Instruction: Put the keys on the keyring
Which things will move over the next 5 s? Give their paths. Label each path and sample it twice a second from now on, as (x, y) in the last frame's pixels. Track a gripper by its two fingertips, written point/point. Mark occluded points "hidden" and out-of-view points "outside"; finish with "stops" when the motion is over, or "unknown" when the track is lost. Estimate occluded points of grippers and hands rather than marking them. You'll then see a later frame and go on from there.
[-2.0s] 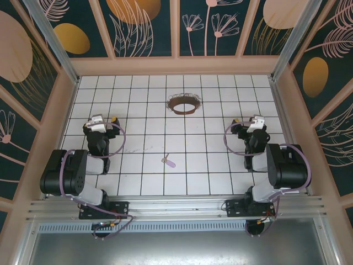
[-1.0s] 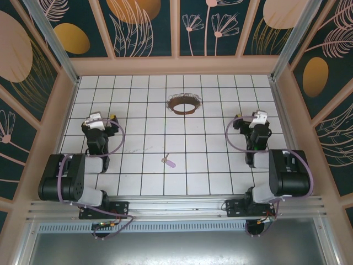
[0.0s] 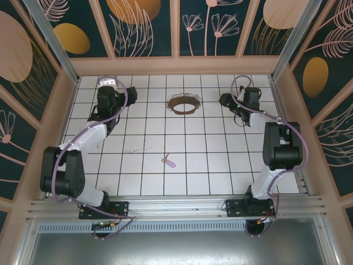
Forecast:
large metal keyring holder with small rings: (184, 104) (184, 104) (184, 104) (184, 104) (181, 105) (168, 108) stops
robot's left gripper: (112, 93)/(131, 89) (148, 92)/(162, 92) (155, 97)/(167, 99) (153, 99)/(166, 100) (154, 98)/(167, 99) (151, 104)/(164, 103) (153, 108)/(167, 109) (168, 109)/(177, 111) (172, 111)/(178, 113) (176, 111)/(182, 113) (179, 109)/(183, 111)
robot's right gripper: (221, 97)/(231, 102) (210, 98)/(219, 102) (207, 99)/(215, 103) (199, 95)/(207, 97) (192, 97)/(195, 98) (178, 101)/(180, 101) (181, 101)/(190, 101) (203, 100)/(215, 104) (209, 106)/(224, 109) (231, 105)/(248, 113) (220, 114)/(234, 121)

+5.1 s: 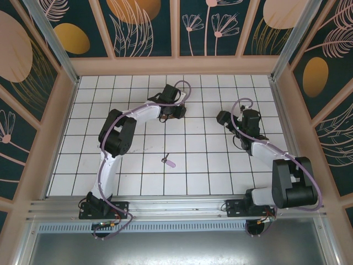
large metal keyring holder with small rings: (169, 108) (169, 108) (169, 109) (168, 113) (170, 120) (190, 124) (190, 123) stops
robot's left gripper: (179, 110)/(183, 112) (179, 111)/(183, 113) (181, 112)/(182, 112) (180, 114)/(180, 114) (178, 120)/(178, 120) (182, 114)/(182, 114) (184, 109)/(184, 109) (186, 108)/(186, 108) stops
robot's right gripper: (219, 114)/(233, 120) (218, 114)/(231, 120) (218, 114)/(230, 120) (212, 114)/(224, 119) (200, 116)/(208, 118) (197, 115)/(202, 114) (195, 107)/(199, 105) (192, 106)/(194, 103) (189, 108)/(191, 105) stops

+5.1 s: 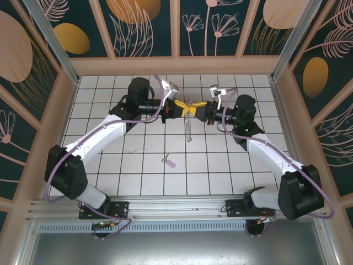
large metal keyring holder with small rings: (189, 121) (189, 122) (190, 122) (190, 121) (189, 120) (191, 122) (191, 113) (192, 108) (194, 104) (195, 99) (194, 100)
robot's left gripper: (188, 109)/(188, 109) (188, 109)/(188, 109) (189, 110)/(189, 110) (190, 110)/(190, 110) (190, 110)/(190, 110) (189, 104)/(190, 108) (177, 87)/(185, 95) (179, 81)/(186, 87) (184, 81)/(185, 83) (189, 83)/(189, 85) (192, 81)/(192, 83)
robot's right gripper: (190, 108)/(191, 106) (191, 107)/(194, 102) (194, 105)/(196, 99) (192, 107)/(194, 102) (191, 108)/(192, 105) (192, 105)/(192, 105) (194, 95)/(194, 95) (196, 84)/(196, 84) (202, 79)/(202, 79) (200, 79)/(200, 79) (197, 80)/(197, 80)

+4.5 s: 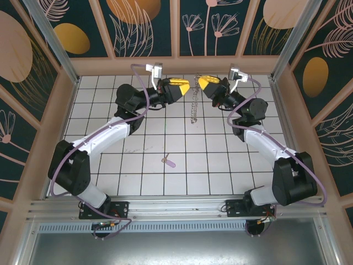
large metal keyring holder with small rings: (195, 99) (194, 100) (193, 101) (192, 102) (193, 104) (194, 105) (194, 105) (195, 103) (192, 112) (192, 115) (193, 110)
robot's left gripper: (189, 83)/(189, 85) (192, 81)/(192, 83) (193, 80)/(193, 83) (194, 80)/(194, 82) (194, 81)/(194, 81) (195, 84)/(195, 84) (197, 85)/(197, 85) (197, 87)/(197, 87) (197, 95)/(197, 95) stops
robot's right gripper: (200, 79)/(200, 79) (197, 80)/(197, 80) (196, 81)/(196, 81) (196, 83)/(196, 83) (201, 83)/(203, 78) (214, 82)/(218, 77) (207, 91)/(210, 88) (205, 94)/(208, 90) (202, 97)/(203, 94) (198, 98)/(198, 96) (197, 97)/(197, 97)

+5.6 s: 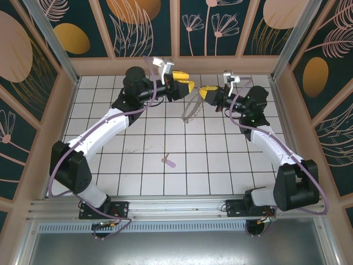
large metal keyring holder with small rings: (194, 104) (201, 97) (203, 93) (196, 94) (190, 94) (192, 96) (197, 98) (200, 108) (199, 108) (199, 109) (203, 105)
robot's left gripper: (188, 77)/(194, 83) (189, 72)/(191, 76) (193, 74)/(194, 76) (193, 73)/(193, 75) (194, 74)/(194, 75) (193, 74)/(193, 74) (198, 81)/(198, 81) (201, 86)/(201, 86) (201, 90)/(201, 91) (201, 91)/(201, 91) (196, 83)/(199, 89)
robot's right gripper: (200, 90)/(200, 90) (207, 77)/(207, 77) (206, 74)/(206, 74) (202, 74)/(202, 74) (198, 75)/(198, 75) (196, 75)/(196, 75) (211, 77)/(215, 73) (208, 88)/(210, 84) (203, 92)/(205, 88) (202, 90)/(202, 90) (206, 86)/(206, 85)

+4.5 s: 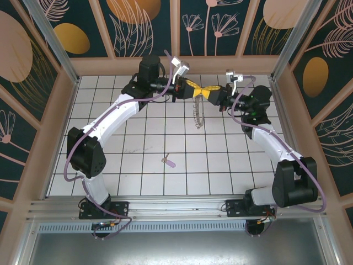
large metal keyring holder with small rings: (199, 109) (203, 104) (208, 99) (205, 99) (202, 98) (199, 97) (199, 94) (201, 99) (195, 102) (195, 103) (190, 95)
robot's left gripper: (201, 91)/(201, 91) (194, 82)/(198, 87) (192, 70)/(194, 73) (196, 73)/(196, 74) (198, 75)/(197, 77) (200, 76)/(199, 78) (200, 77)/(199, 77) (202, 79)/(202, 79) (199, 84)/(199, 84) (195, 89)/(195, 89) (186, 78)/(186, 78)
robot's right gripper: (202, 90)/(202, 90) (206, 85)/(206, 85) (212, 78)/(212, 78) (209, 76)/(209, 76) (206, 75)/(206, 75) (204, 76)/(204, 76) (202, 76)/(202, 76) (205, 79)/(207, 73) (219, 82)/(225, 79) (220, 100)/(226, 101) (191, 128)/(198, 127)

